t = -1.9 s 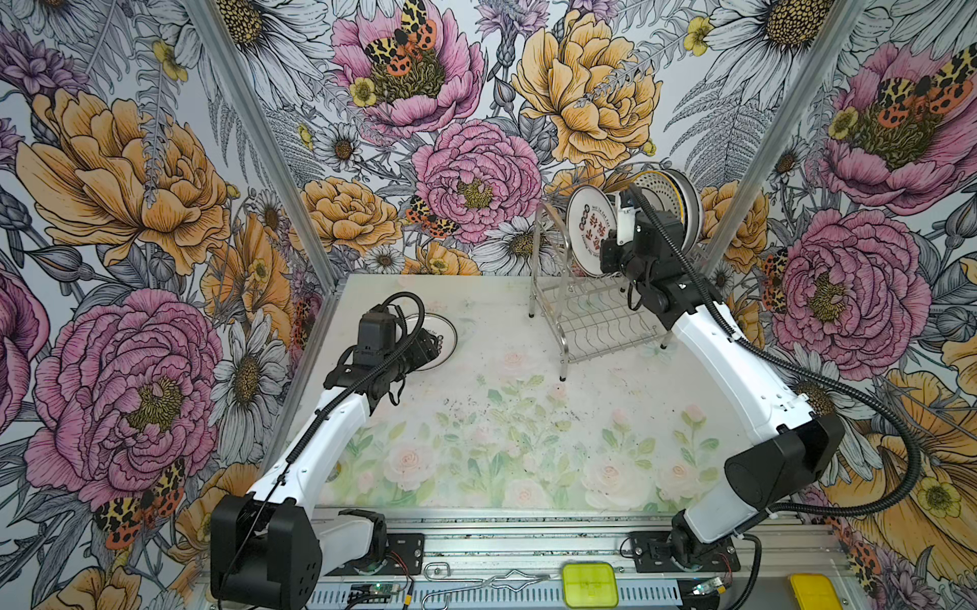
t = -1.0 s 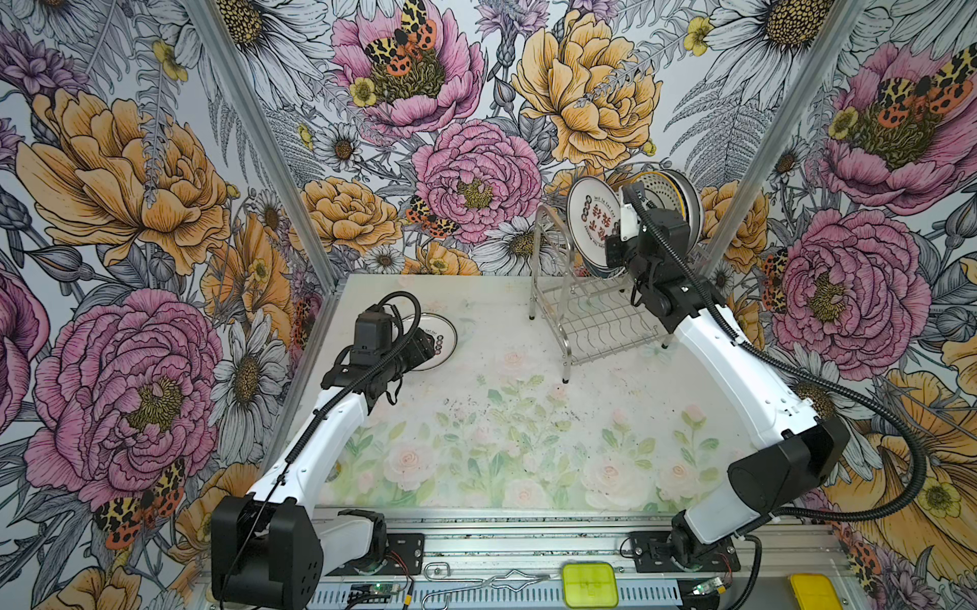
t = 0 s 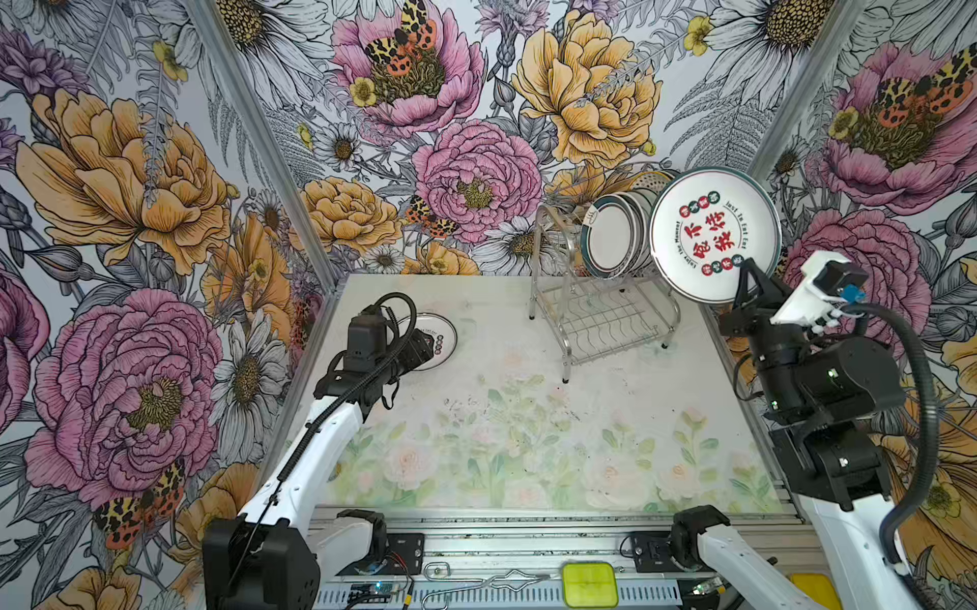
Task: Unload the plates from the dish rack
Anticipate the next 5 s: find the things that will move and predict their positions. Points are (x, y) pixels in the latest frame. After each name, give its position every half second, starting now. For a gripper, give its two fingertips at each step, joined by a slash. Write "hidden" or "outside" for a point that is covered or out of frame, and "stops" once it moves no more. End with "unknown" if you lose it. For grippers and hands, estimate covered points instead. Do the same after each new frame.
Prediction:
white plate with red characters: (714, 235) (637, 334) (576, 357) (530, 362) (499, 354) (485, 346) (469, 346) (450, 347) (429, 342) (419, 339) (417, 340)
robot's left gripper: (407, 354)/(433, 339) (429, 367)/(456, 356) (443, 370)/(469, 360) (458, 366)/(480, 356) (458, 368)/(474, 358) (457, 358)/(459, 356) (446, 355)/(447, 354) (421, 360)/(422, 359) (400, 353)/(401, 351) stops
robot's right gripper: (741, 259)/(745, 260) (667, 348)/(669, 348) (606, 366)/(607, 367) (554, 368)/(556, 369) (525, 352)/(526, 353) (510, 350)/(511, 351) (499, 348)/(504, 353) (503, 344)/(512, 350) (522, 352)/(532, 358) (551, 387)/(562, 392) (572, 393)/(584, 399)

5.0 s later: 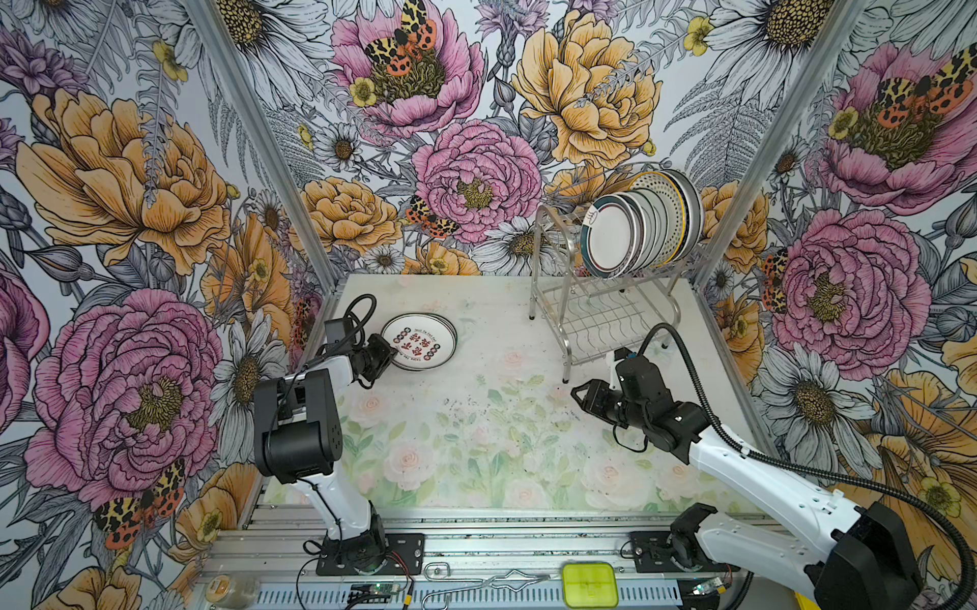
robot's left gripper: (396, 352)/(397, 351) (393, 352)/(396, 347) (393, 359)/(403, 348) (392, 360)/(405, 348) (386, 368)/(403, 354) (380, 371)/(397, 355) (363, 364)/(385, 346) (364, 345)/(397, 323) (369, 342)/(404, 320) (376, 346)/(412, 325) (377, 346)/(412, 325)
robot's right gripper: (573, 392)/(585, 398) (577, 390)/(589, 397) (579, 391)/(591, 398) (583, 390)/(597, 398) (584, 388)/(601, 397) (585, 383)/(602, 392) (596, 365)/(620, 378) (620, 285)/(658, 288) (607, 228)/(640, 237) stops

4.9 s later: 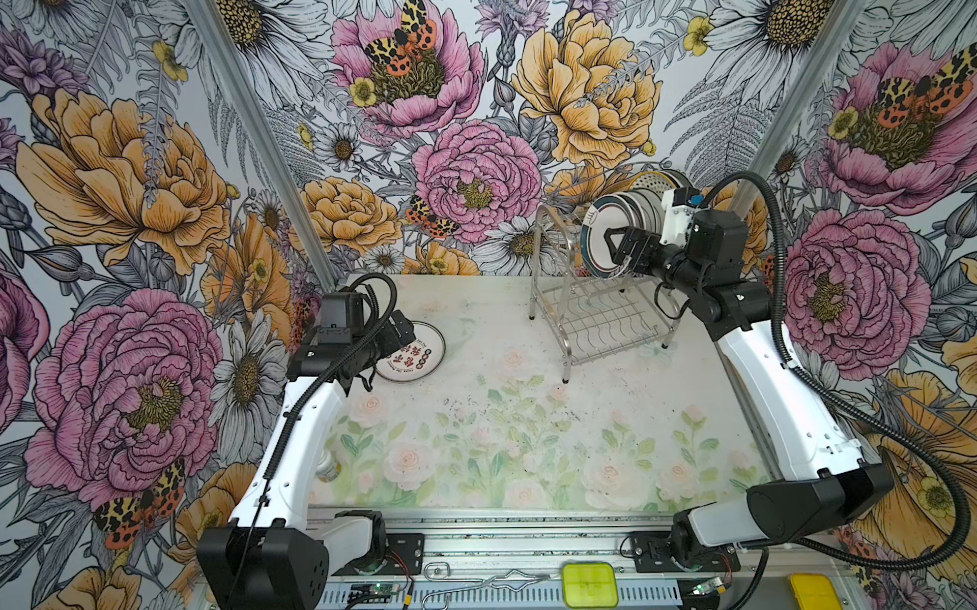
white plate with green rim: (611, 235) (611, 235) (610, 235) (608, 235) (604, 236) (603, 236) (606, 224) (635, 209) (700, 238) (673, 331) (584, 360)
robot's left gripper: (377, 346)/(412, 325) (377, 346)/(412, 326) (377, 346)/(412, 326) (377, 350)/(413, 330) (379, 353)/(414, 332) (383, 354)/(417, 333) (398, 357)/(433, 338) (397, 350)/(435, 334) (420, 357)/(458, 345) (445, 362)/(483, 354) (474, 367)/(509, 361)
robot's right gripper: (608, 233)/(644, 242) (604, 237)/(638, 245) (610, 242)/(635, 246) (614, 244)/(630, 245) (613, 245)/(623, 246) (624, 246)/(627, 246) (625, 239)/(628, 239) (651, 203)/(654, 203) (733, 267)/(736, 267) (691, 356)/(694, 356) (607, 373)/(609, 374)

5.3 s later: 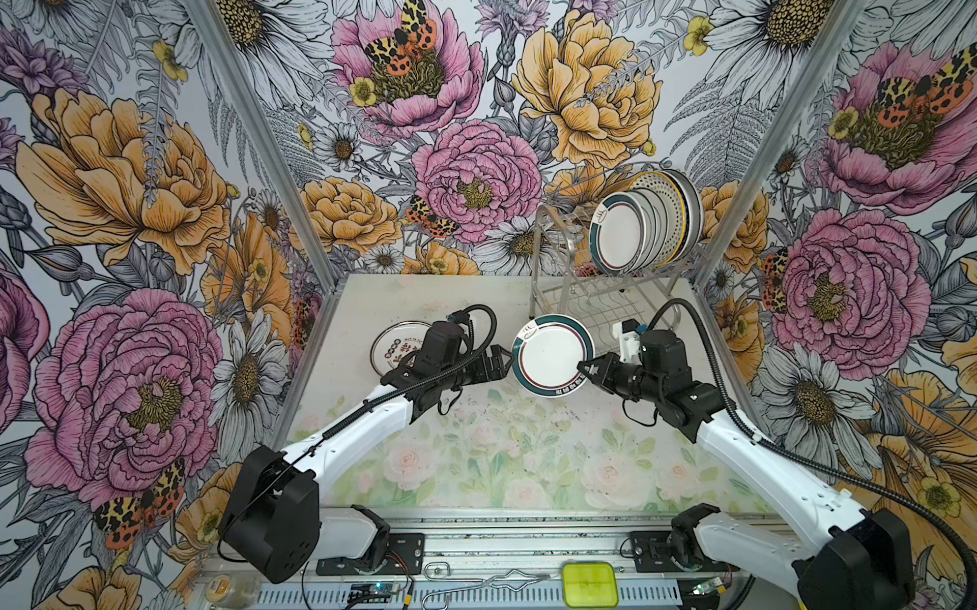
white plate with green rim: (553, 355) (522, 346) (512, 341) (473, 337) (429, 344) (404, 352) stops
robot's left gripper: (482, 364)/(513, 358) (484, 359)/(502, 352) (489, 348)/(493, 346) (476, 348)/(478, 347) (395, 353)/(396, 352) (383, 366)/(385, 365) (381, 362)/(382, 360) (380, 371)/(388, 358) (378, 372)/(393, 353) (372, 358)/(403, 334) (375, 355)/(409, 333)
robot's right gripper: (579, 366)/(580, 367) (548, 357)/(549, 358) (541, 352)/(542, 353) (530, 348)/(539, 358) (551, 361)/(564, 368) (571, 372)/(589, 377) (589, 368)/(610, 374) (608, 355)/(632, 362) (617, 332)/(646, 335) (634, 267)/(685, 267) (634, 219)/(676, 229)

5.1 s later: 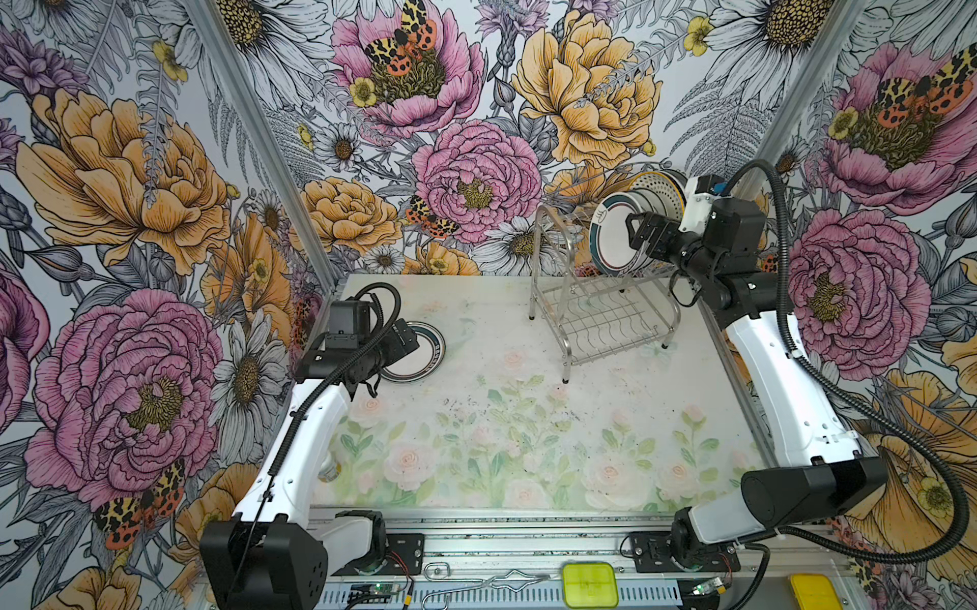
white plate with green rim: (618, 232) (618, 232) (618, 232) (618, 232) (618, 232) (615, 233) (615, 233) (616, 214) (630, 185) (682, 190) (705, 304)
robot's left gripper: (380, 356)/(414, 334) (383, 359)/(418, 338) (383, 359)/(418, 338) (383, 359)/(418, 338) (385, 361)/(420, 340) (385, 363)/(420, 342) (386, 368)/(421, 347) (390, 372)/(424, 351) (414, 366)/(450, 351) (426, 365)/(463, 353) (443, 371)/(480, 363)
robot's right gripper: (628, 218)/(667, 229) (622, 218)/(657, 230) (620, 221)/(648, 230) (622, 229)/(643, 235) (626, 231)/(641, 235) (623, 238)/(633, 240) (628, 244)/(632, 245) (632, 241)/(635, 241) (649, 187)/(652, 187) (706, 205)/(710, 205) (727, 334)/(730, 335)

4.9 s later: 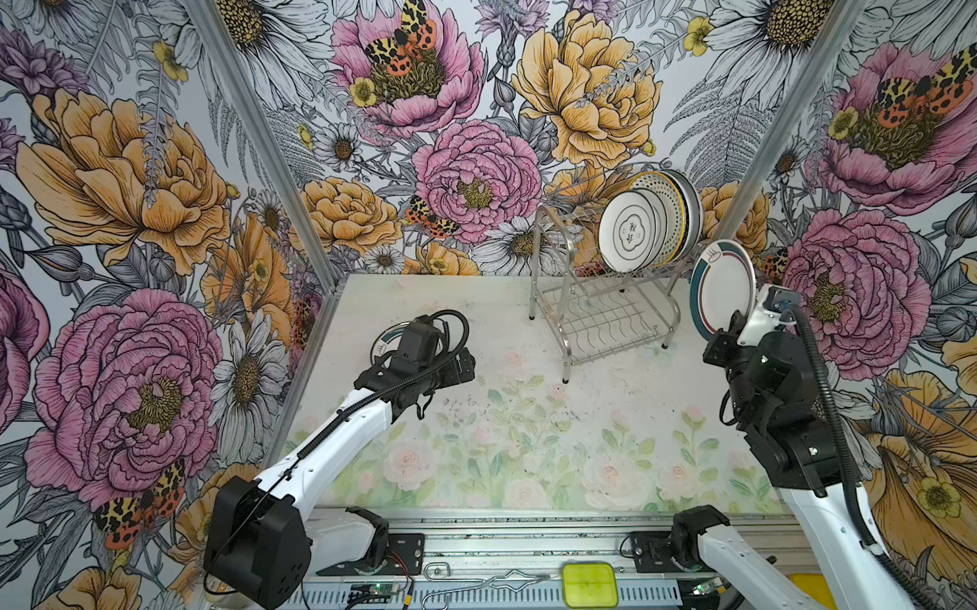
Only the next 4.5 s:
white plate with green rim: (722, 291) (634, 355) (572, 366) (541, 356) (528, 351) (519, 351) (519, 351) (467, 346) (418, 354) (398, 355)
robot's left gripper: (437, 371)/(474, 361) (456, 371)/(491, 364) (475, 370)/(506, 364) (485, 371)/(513, 366) (491, 366)/(507, 361) (493, 364)/(499, 361) (491, 361)/(494, 360) (441, 353)/(442, 352) (397, 364)/(399, 362) (379, 365)/(381, 364)
robot's right gripper: (734, 313)/(738, 314) (652, 375)/(654, 376) (588, 376)/(590, 377) (559, 363)/(561, 364) (547, 362)/(548, 363) (537, 363)/(538, 364) (530, 361)/(537, 367) (537, 368)/(547, 376) (564, 381)/(578, 386) (591, 380)/(608, 386)

